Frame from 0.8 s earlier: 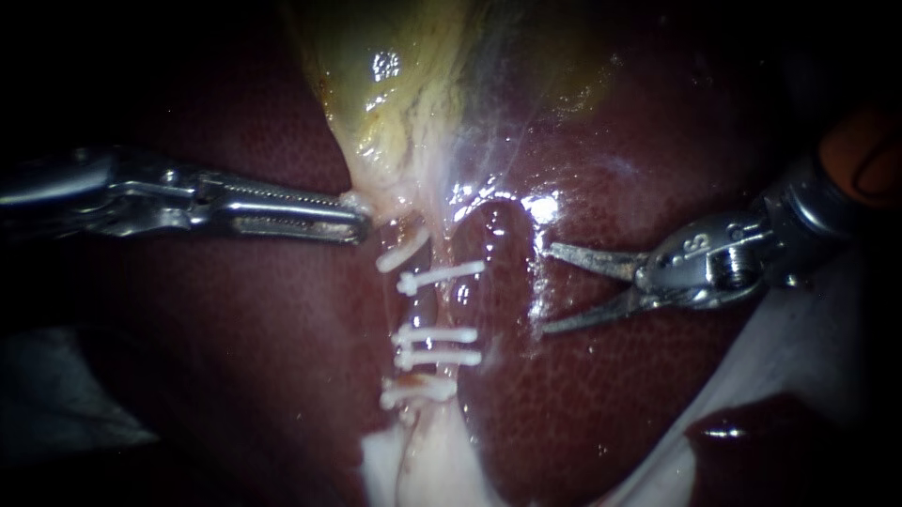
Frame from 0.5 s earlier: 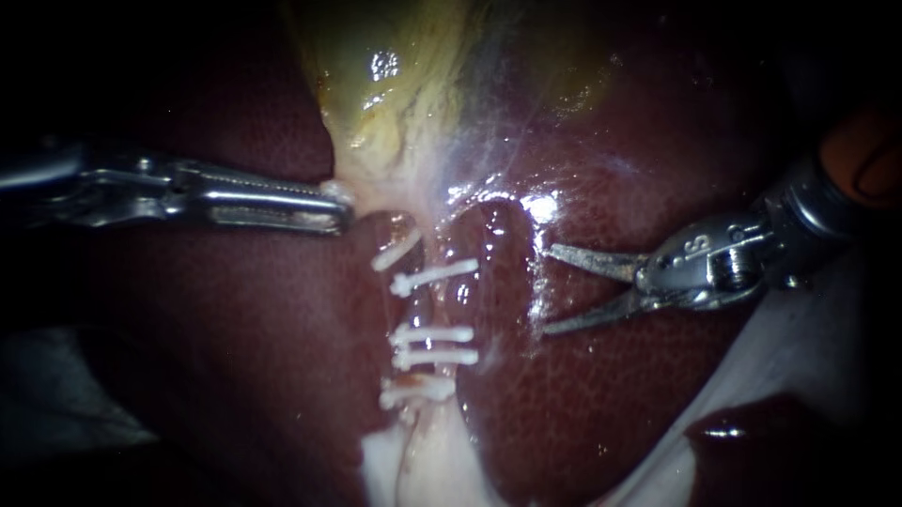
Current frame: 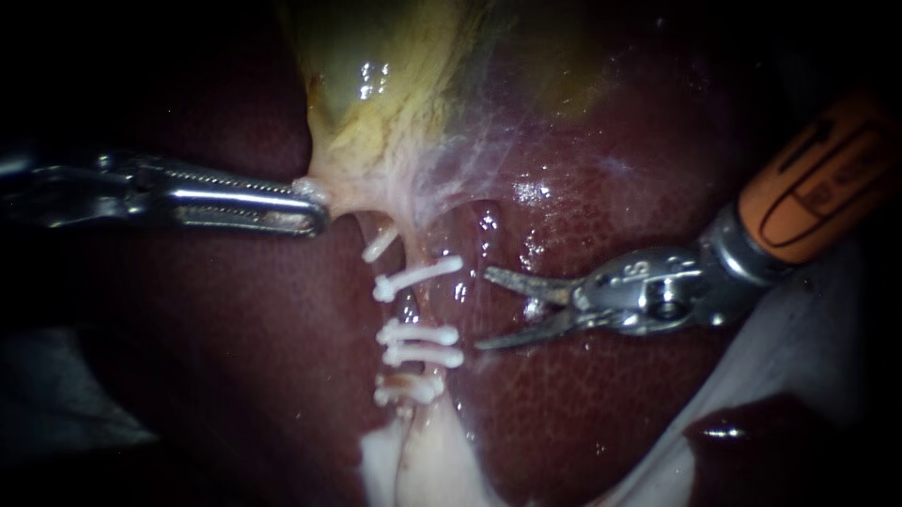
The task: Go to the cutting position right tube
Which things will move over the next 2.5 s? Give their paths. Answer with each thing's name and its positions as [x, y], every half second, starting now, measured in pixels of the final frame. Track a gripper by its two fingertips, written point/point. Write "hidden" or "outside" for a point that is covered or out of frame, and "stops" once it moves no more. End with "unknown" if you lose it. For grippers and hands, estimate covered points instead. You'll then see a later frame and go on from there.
thin tube with three white clips: [421, 304] [417, 306] [413, 307] [407, 309] [399, 310] [395, 310]
right gripper: [483, 272]/[476, 345] [446, 280]/[436, 345] [409, 289]/[396, 344] [365, 292]/[355, 343] [322, 290]/[318, 342] [314, 294]/[311, 348]

